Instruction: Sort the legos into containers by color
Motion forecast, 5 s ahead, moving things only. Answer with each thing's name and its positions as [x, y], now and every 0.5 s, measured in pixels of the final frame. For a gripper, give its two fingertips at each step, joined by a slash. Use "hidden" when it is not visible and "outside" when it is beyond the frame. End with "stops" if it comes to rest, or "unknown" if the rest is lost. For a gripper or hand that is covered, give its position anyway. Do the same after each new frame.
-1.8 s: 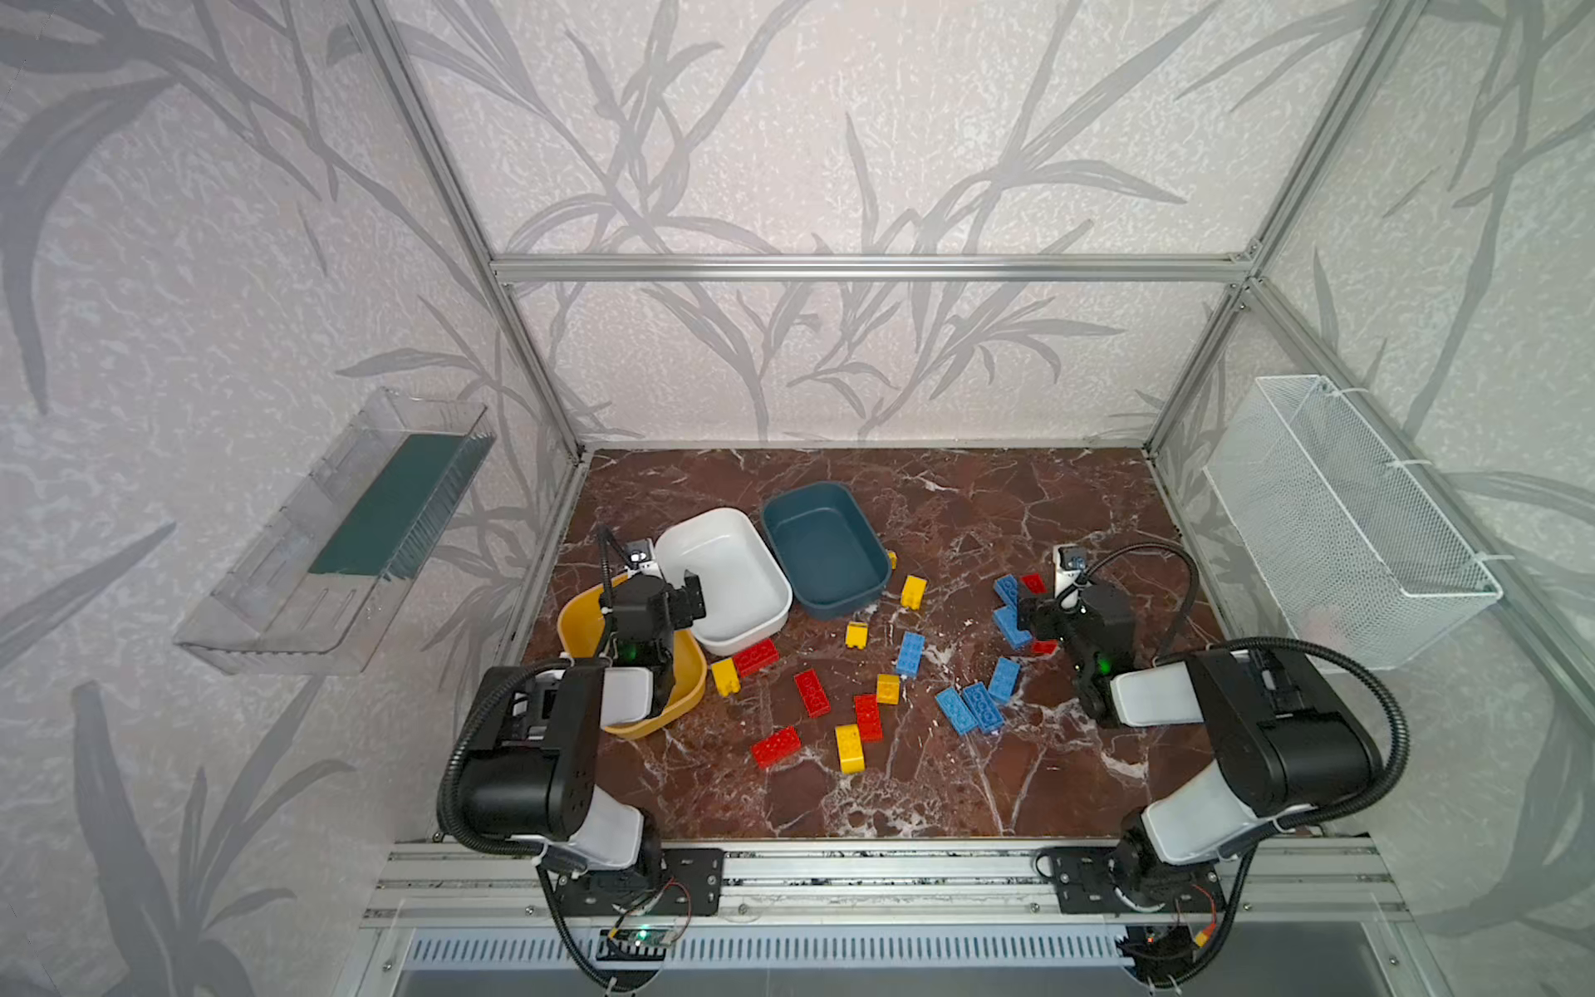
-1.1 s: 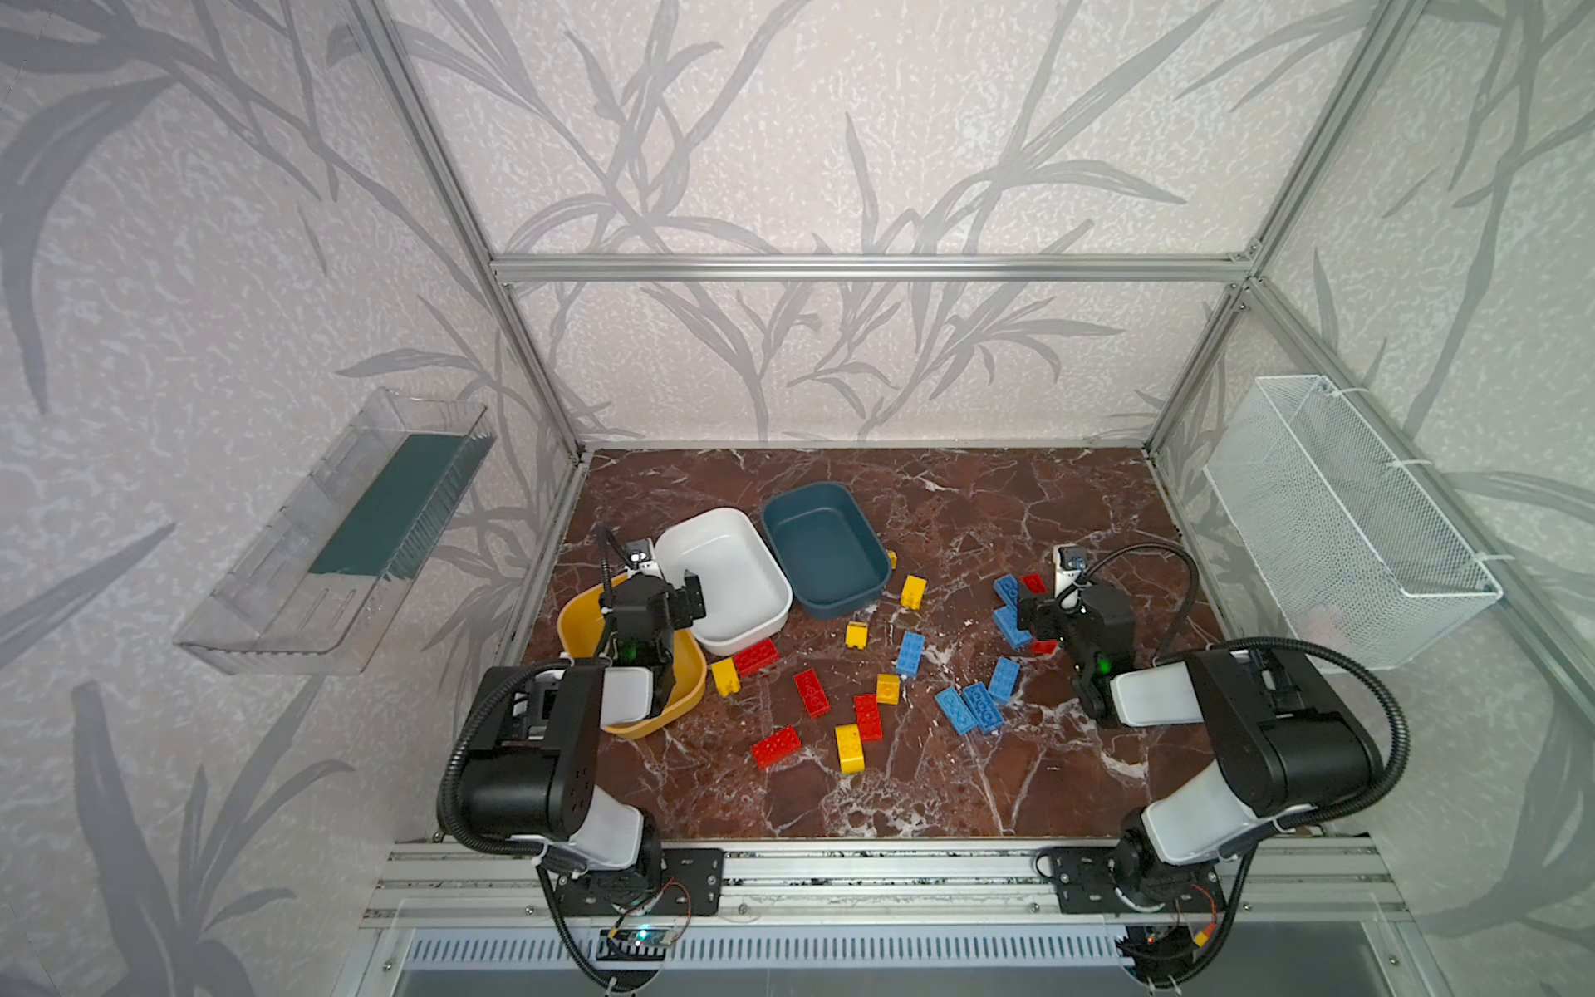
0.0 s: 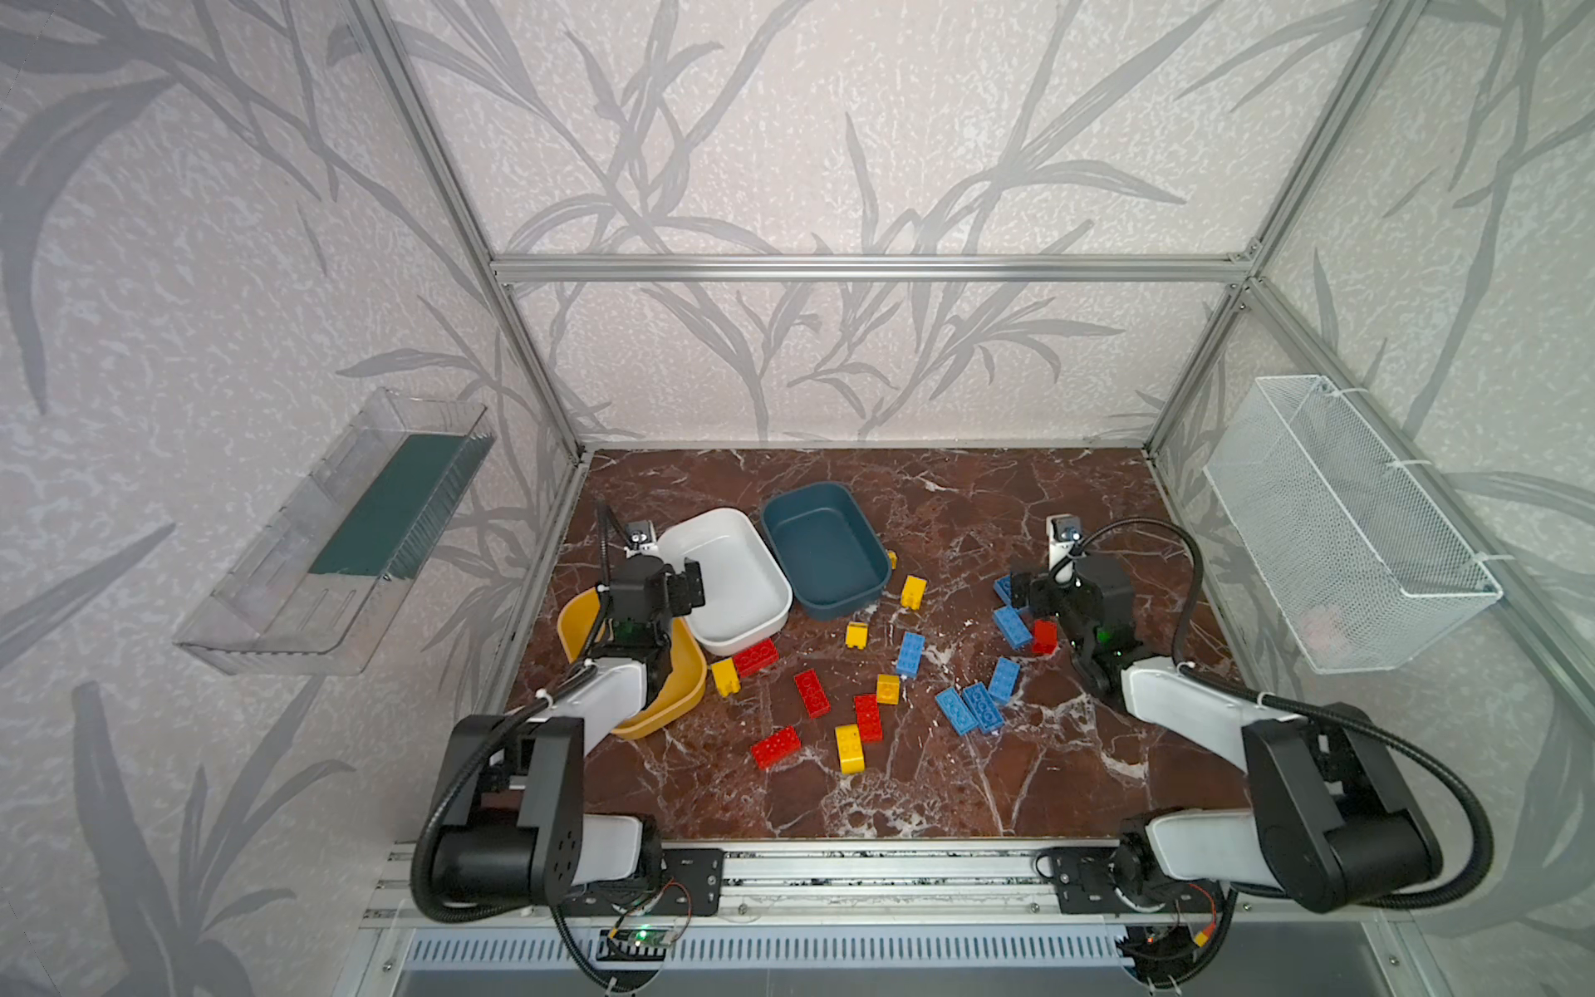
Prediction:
yellow lego brick: [912, 591] [912, 591] [912, 591] hidden hidden hidden hidden [845, 523] [838, 555] [829, 573] [827, 576]
robot's left gripper: [623, 569]/[685, 561] [601, 545]/[674, 527] [609, 605]/[679, 578] [630, 611]/[700, 591] [640, 614]/[711, 597] [640, 613]/[711, 597] [642, 611]/[713, 595] [656, 623]/[721, 608] [674, 648]/[729, 633] [693, 659]/[741, 647] [719, 690]/[761, 677]
robot's right gripper: [1016, 558]/[1078, 551] [964, 571]/[1025, 560] [924, 599]/[980, 609] [908, 586]/[957, 601] [906, 587]/[945, 598] [914, 586]/[933, 589] [908, 570]/[928, 570] [854, 516]/[873, 513] [829, 545]/[848, 541] [828, 546]/[864, 538] [893, 593]/[929, 586]

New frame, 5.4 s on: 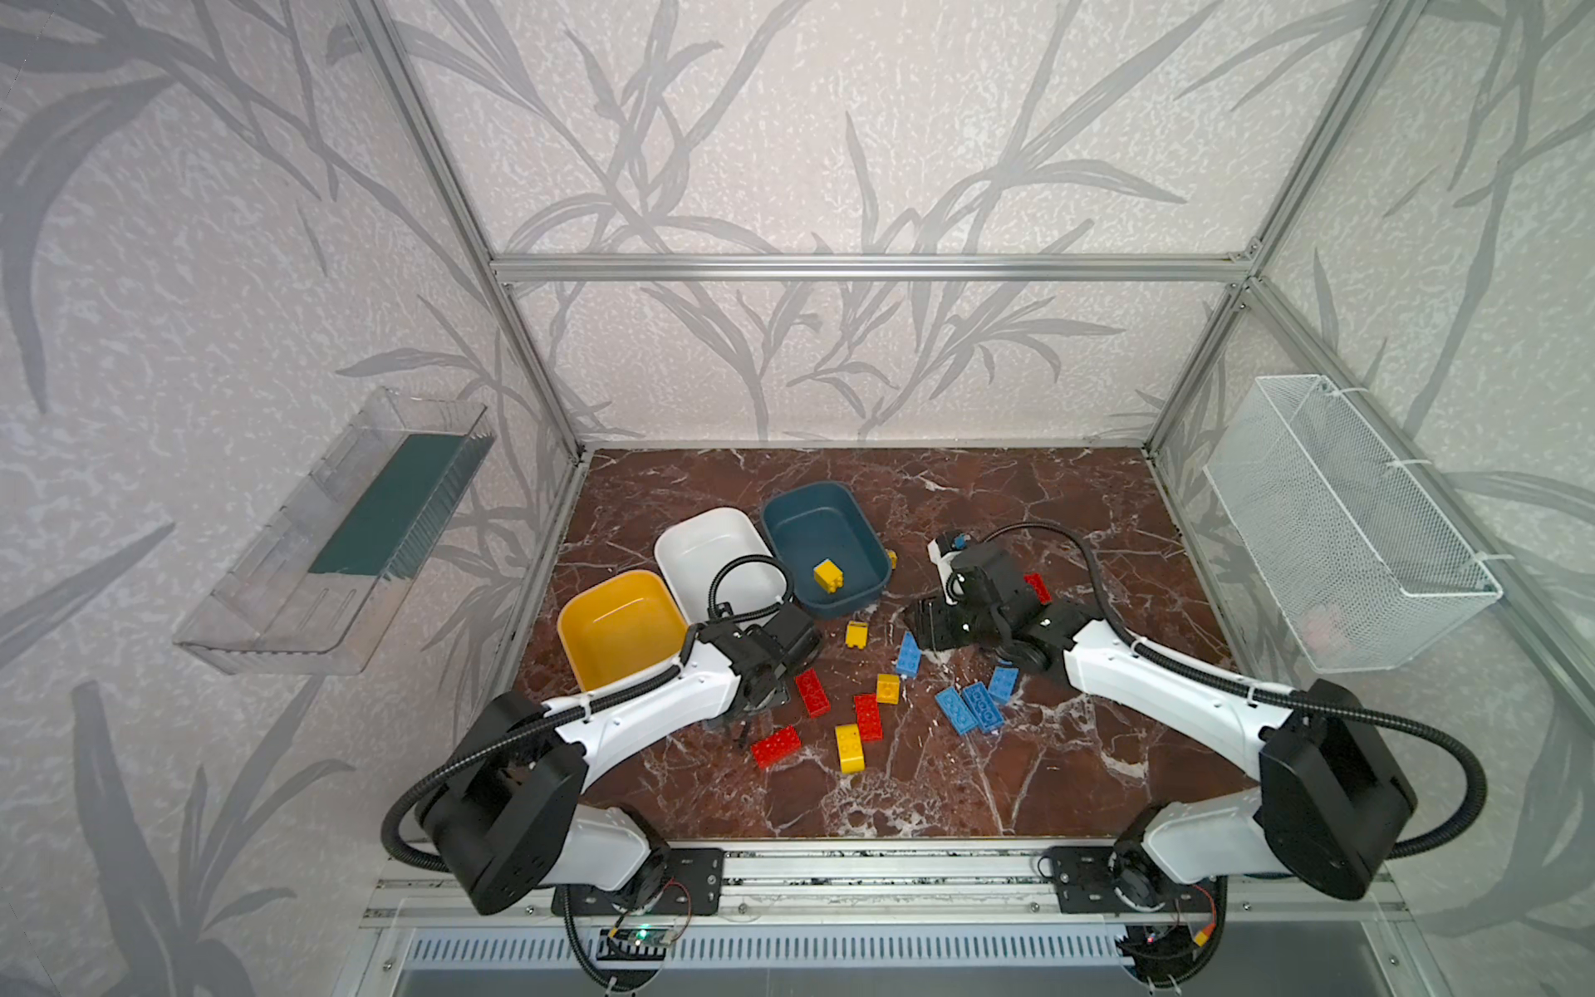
robot's left gripper: [712, 703]/[758, 686] [711, 695]/[750, 675] [722, 692]/[744, 682] [734, 690]/[753, 683] [767, 635]/[788, 630] [808, 572]/[827, 571] [812, 563]/[834, 561] [796, 558]/[841, 553] [710, 580]/[780, 567] [671, 622]/[744, 613] [666, 631]/[738, 623]
robot's right gripper: [903, 616]/[939, 610] [900, 609]/[935, 603] [899, 607]/[934, 601] [900, 607]/[935, 601] [908, 609]/[943, 603] [934, 644]/[969, 638] [942, 652]/[979, 647] [929, 662]/[972, 653] [868, 657]/[919, 646] [844, 641]/[894, 639] [831, 632]/[873, 631]

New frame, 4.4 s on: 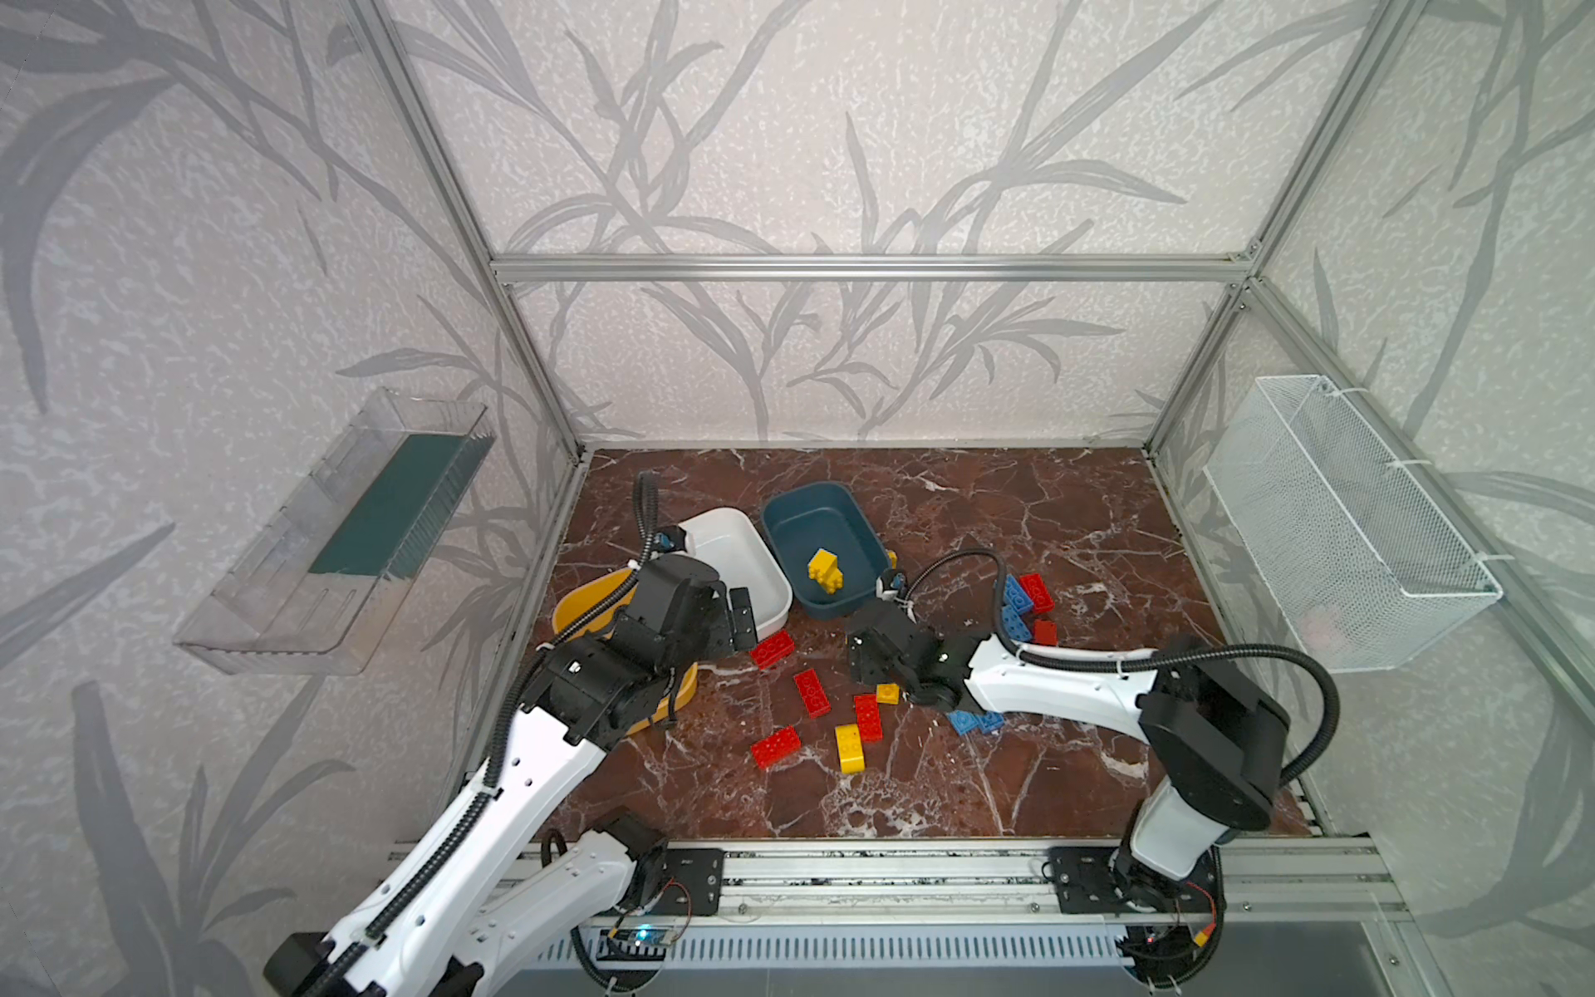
robot's left gripper: [674, 613]/[746, 602] [665, 630]/[737, 622] [668, 632]/[740, 624] [664, 630]/[735, 620] [645, 631]/[717, 617] [647, 636]/[719, 622] [666, 635]/[737, 629] [714, 649]/[778, 649] [776, 696]/[832, 696] [812, 742]/[866, 742] [821, 753]/[867, 753]
robot's right gripper: [851, 645]/[902, 643] [827, 631]/[873, 630] [847, 627]/[871, 627] [847, 630]/[866, 630] [837, 591]/[857, 588] [828, 542]/[847, 539] [835, 529]/[874, 527] [884, 548]/[926, 545] [968, 618]/[1011, 620] [995, 640]/[1039, 649] [998, 633]/[1041, 643]

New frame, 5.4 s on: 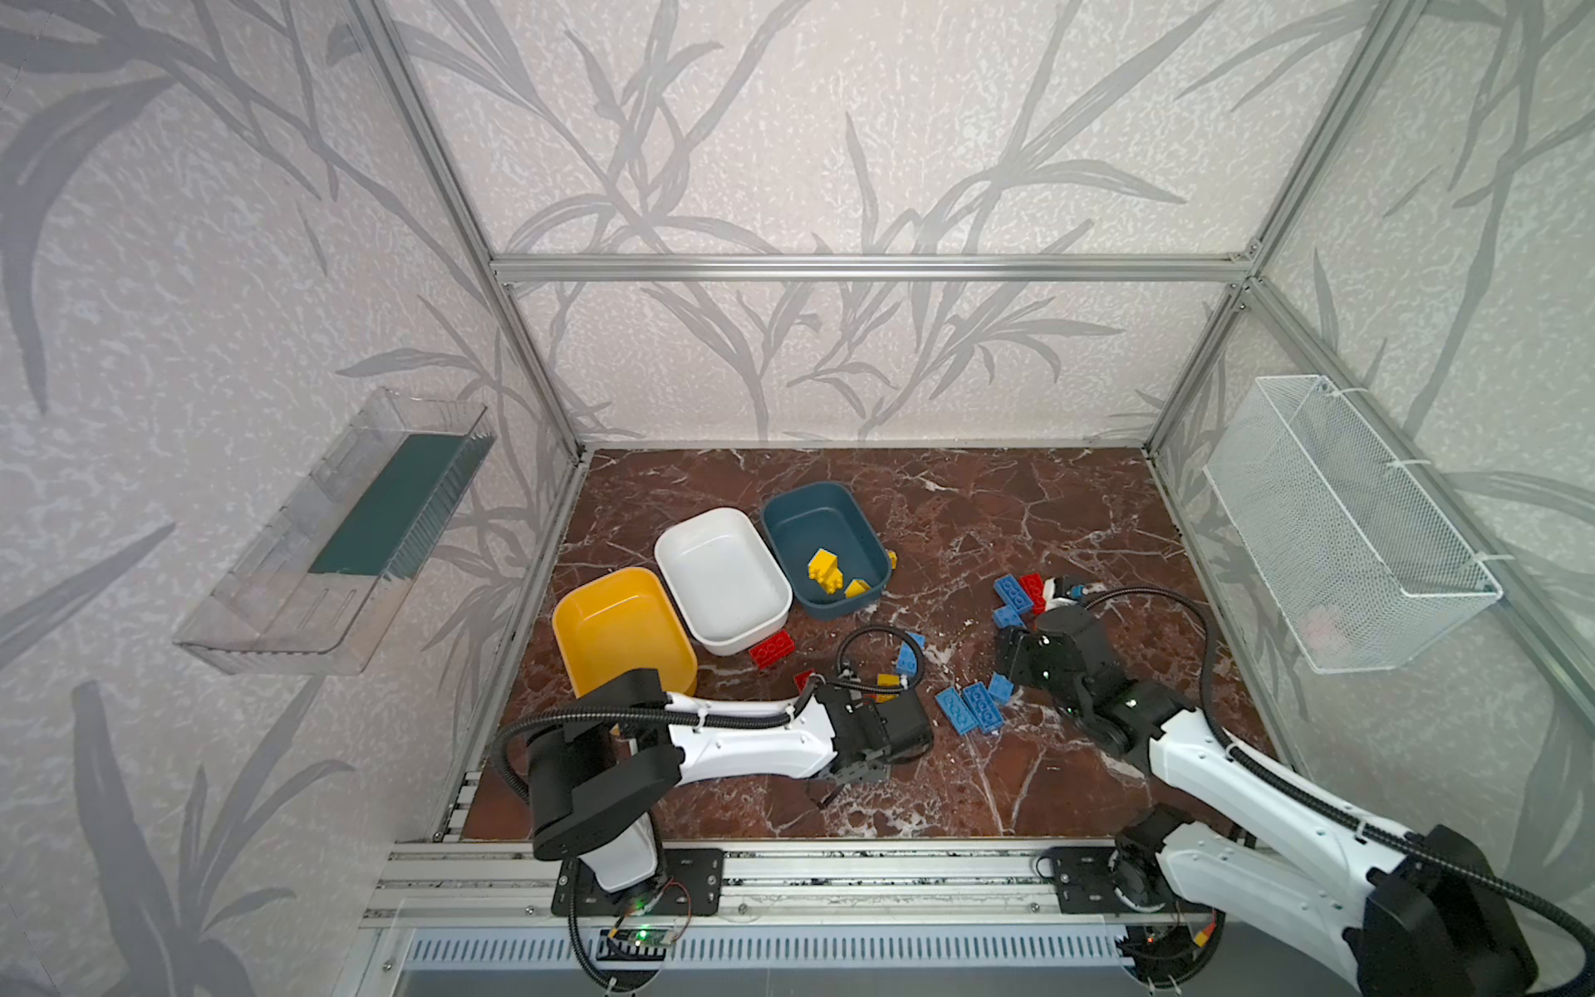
robot's left gripper: [832, 754]/[859, 754] [837, 743]/[857, 744] [809, 669]/[830, 667] [794, 597]/[814, 594] [810, 557]/[829, 553] [809, 539]/[844, 532] [784, 542]/[829, 532] [722, 590]/[774, 580] [679, 635]/[735, 630] stops
robot's right gripper: [998, 634]/[1041, 643] [996, 634]/[1038, 644] [989, 637]/[1030, 646] [978, 644]/[1018, 651] [971, 647]/[1010, 654] [960, 654]/[1000, 656] [939, 649]/[979, 645] [912, 654]/[948, 646] [884, 687]/[929, 682] [873, 689]/[914, 691] [876, 686]/[902, 688]

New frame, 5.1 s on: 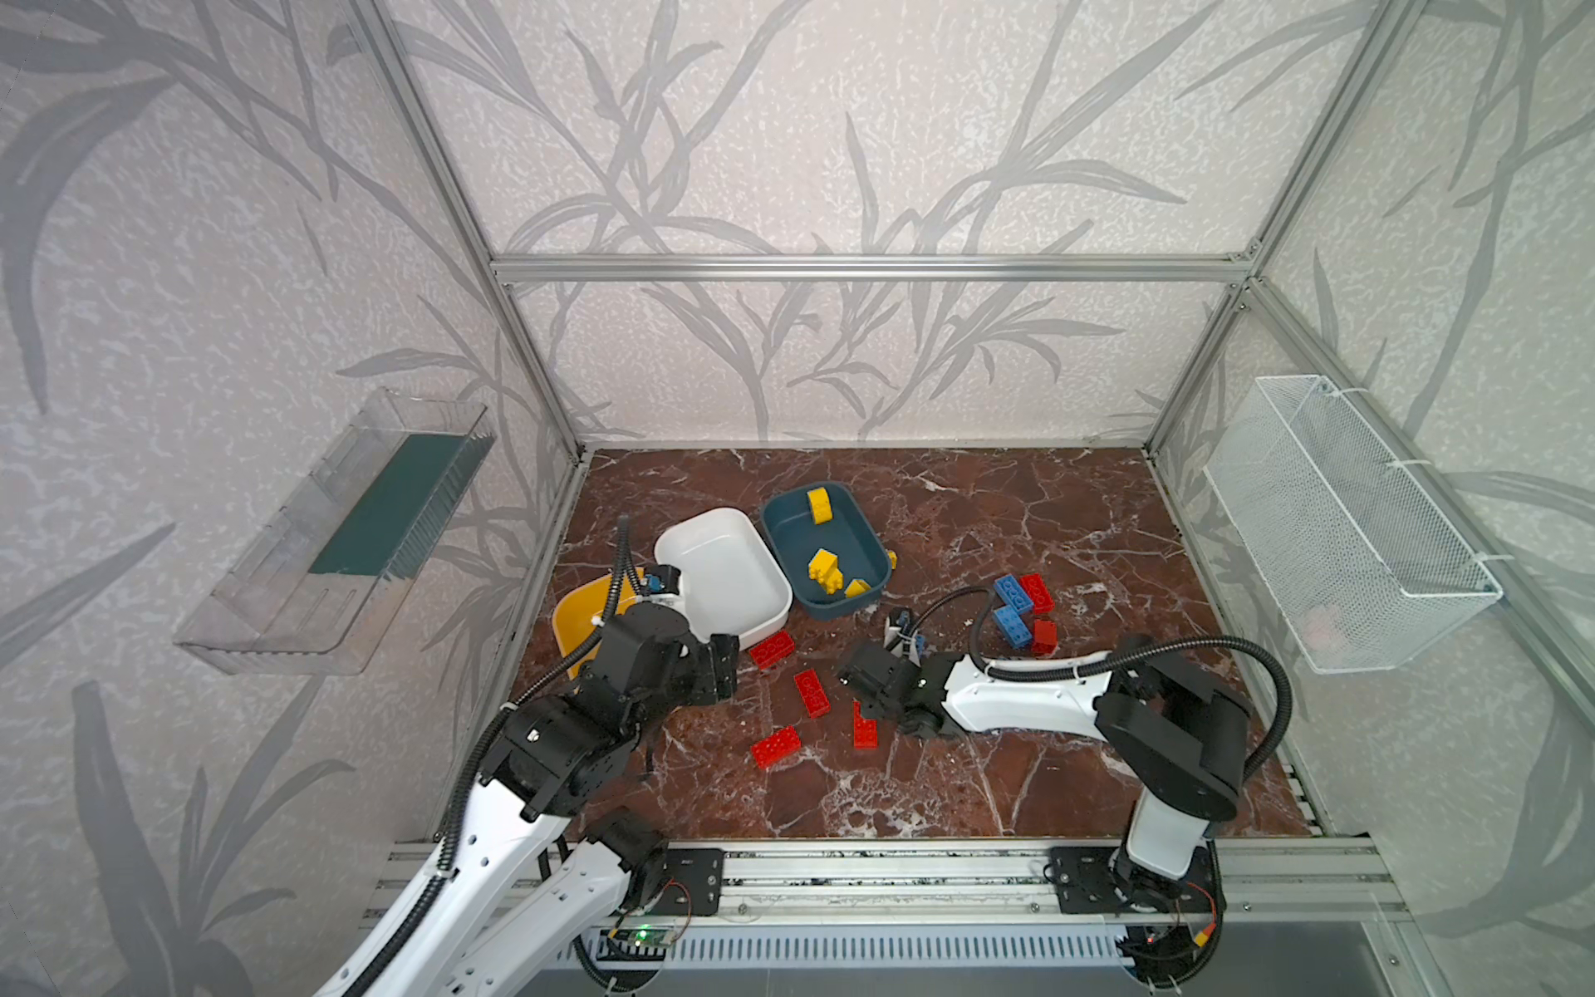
robot's left gripper: [683, 643]/[738, 641] [680, 644]/[740, 642] [666, 642]/[738, 640] [665, 644]/[737, 641] [665, 644]/[737, 641] [666, 644]/[738, 641] [680, 639]/[752, 637] [690, 610]/[760, 610] stops
robot's right gripper: [876, 685]/[898, 686] [865, 680]/[886, 678] [833, 602]/[854, 597] [827, 565]/[846, 561] [825, 559]/[853, 555] [832, 555]/[866, 549] [931, 521]/[969, 524] [941, 530]/[979, 541] [902, 522]/[938, 528] [877, 533]/[911, 534] [881, 543]/[911, 542]

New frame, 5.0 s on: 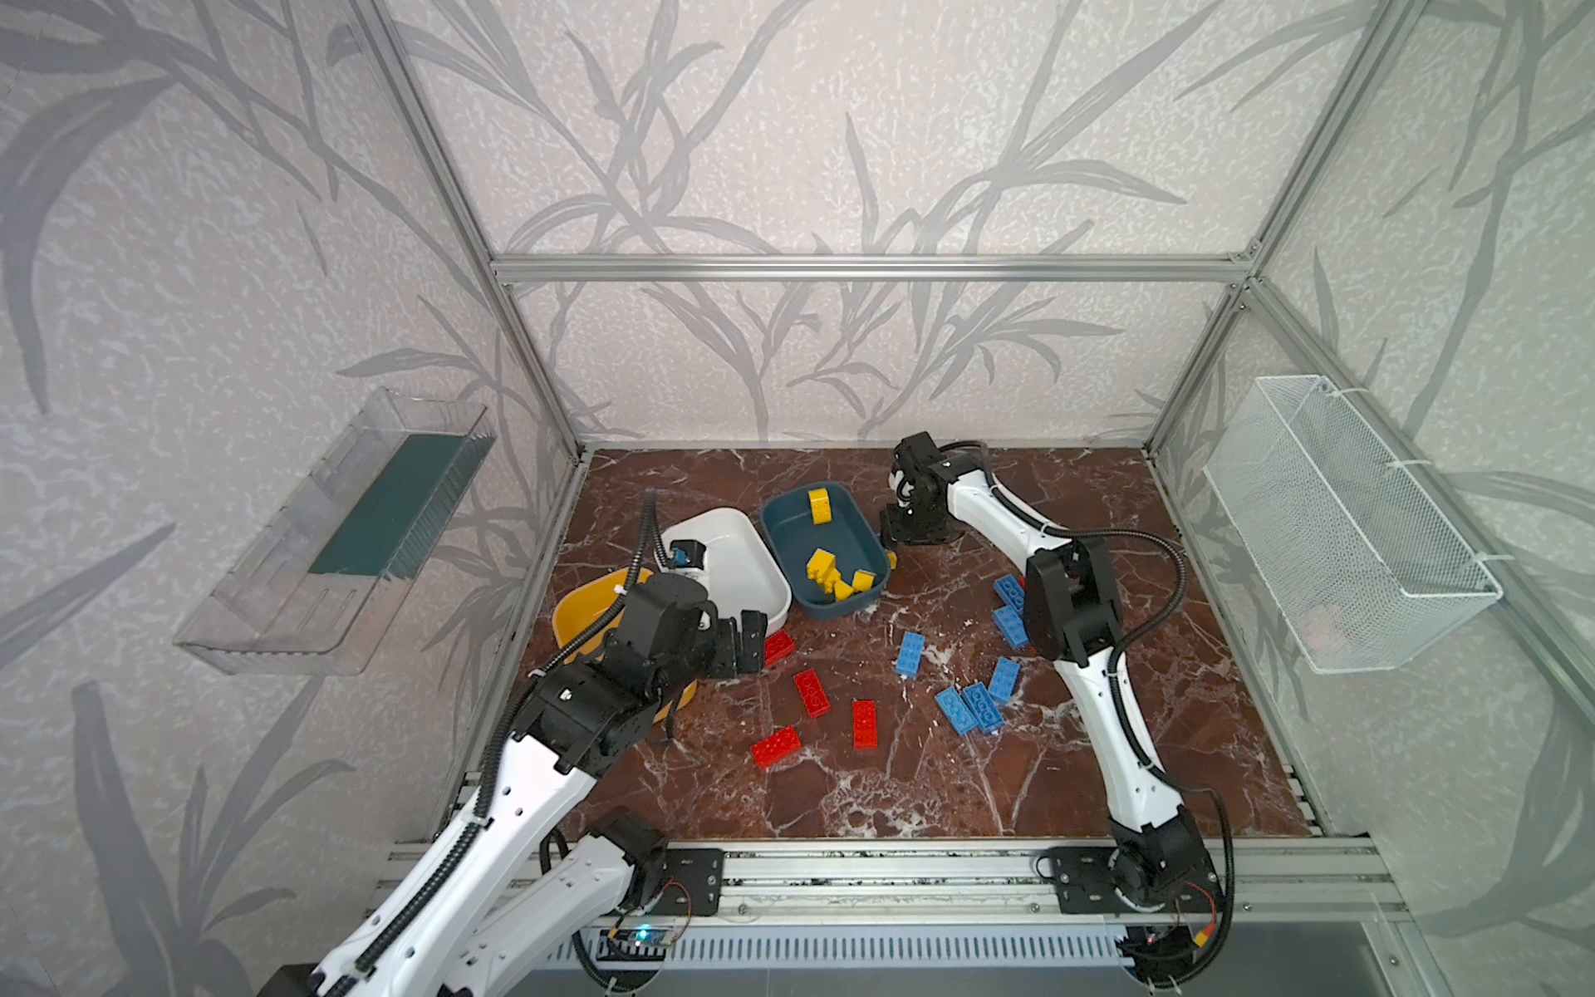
small yellow lego brick: [890, 561] [892, 572] [894, 583] hidden hidden hidden hidden hidden hidden hidden [850, 578]
robot's right gripper: [881, 543]/[911, 542] [904, 574]/[932, 573] [921, 602]/[950, 598] [886, 596]/[925, 588] [893, 587]/[924, 581] [890, 579]/[914, 574] [897, 578]/[915, 575] [906, 559]/[926, 555] [850, 543]/[870, 538] [833, 549]/[862, 541] [842, 558]/[877, 549]

